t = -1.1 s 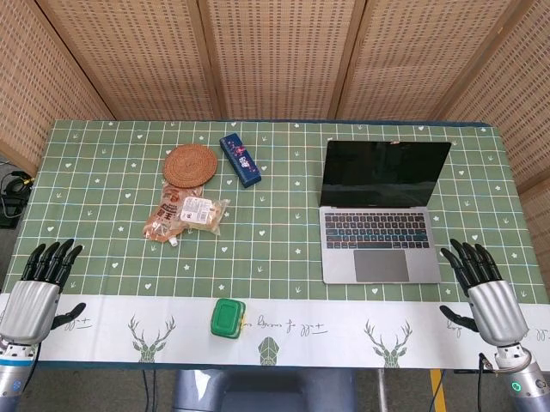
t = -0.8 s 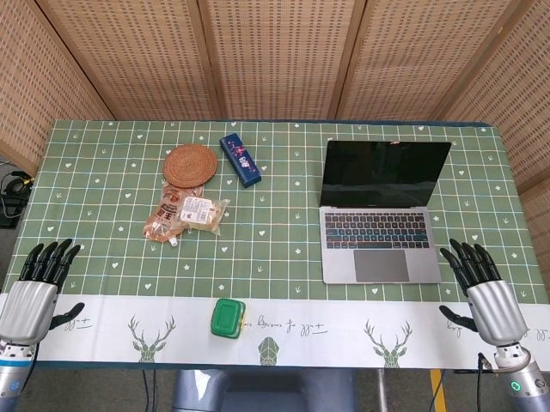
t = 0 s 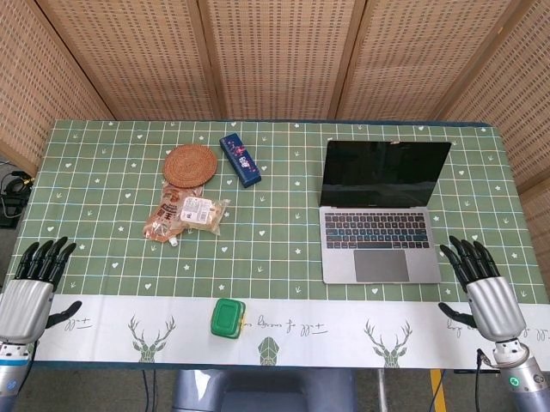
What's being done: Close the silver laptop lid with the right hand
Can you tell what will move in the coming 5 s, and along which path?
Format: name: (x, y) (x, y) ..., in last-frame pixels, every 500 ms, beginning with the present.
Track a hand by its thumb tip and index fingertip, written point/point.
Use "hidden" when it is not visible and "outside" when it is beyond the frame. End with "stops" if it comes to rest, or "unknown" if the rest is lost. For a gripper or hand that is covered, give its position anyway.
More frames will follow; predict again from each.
silver laptop: (382, 210) (382, 210) (382, 210) (382, 210) (382, 210) (383, 211) (384, 216) (385, 227) (384, 236) (382, 244) (383, 246)
left robot hand: (80, 303)/(75, 245) (79, 299)/(72, 240) (82, 295)/(76, 237) (82, 293)/(77, 234) (83, 292)/(79, 233) (84, 292)/(81, 234) (85, 293)/(83, 235) (86, 294)/(86, 238) (87, 297)/(89, 241) (89, 300)/(93, 245) (92, 303)/(96, 248)
right robot hand: (439, 305)/(441, 246) (423, 263)/(425, 204) (408, 194)/(404, 148) (405, 166)/(395, 134) (404, 154)/(394, 127) (403, 156)/(395, 133) (399, 161)/(392, 144) (395, 171)/(390, 155) (393, 184)/(389, 167) (393, 201)/(389, 184) (394, 214)/(390, 199)

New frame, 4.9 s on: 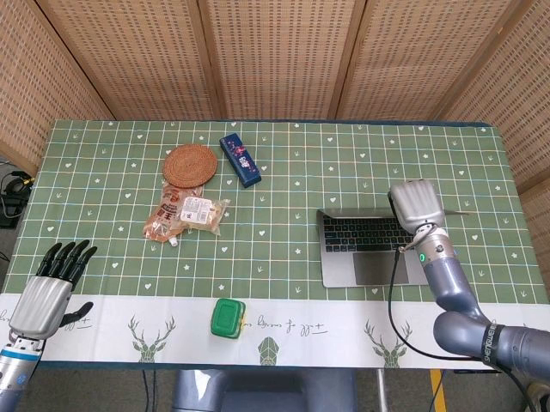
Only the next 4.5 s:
left robot hand: (92, 303)/(95, 248) (92, 304)/(97, 249) (94, 305)/(99, 250) (95, 307)/(100, 251) (95, 308)/(102, 253) (97, 309)/(104, 255) (98, 310)/(105, 256) (98, 310)/(105, 257) (94, 308)/(99, 254) (92, 307)/(95, 253)
right robot hand: (394, 212)/(389, 197) (395, 221)/(391, 208) (397, 231)/(393, 218) (396, 242)/(392, 228) (391, 253)/(386, 238) (388, 263)/(383, 248) (385, 270)/(381, 254) (382, 274)/(376, 258) (381, 271)/(374, 249) (400, 271)/(389, 213)

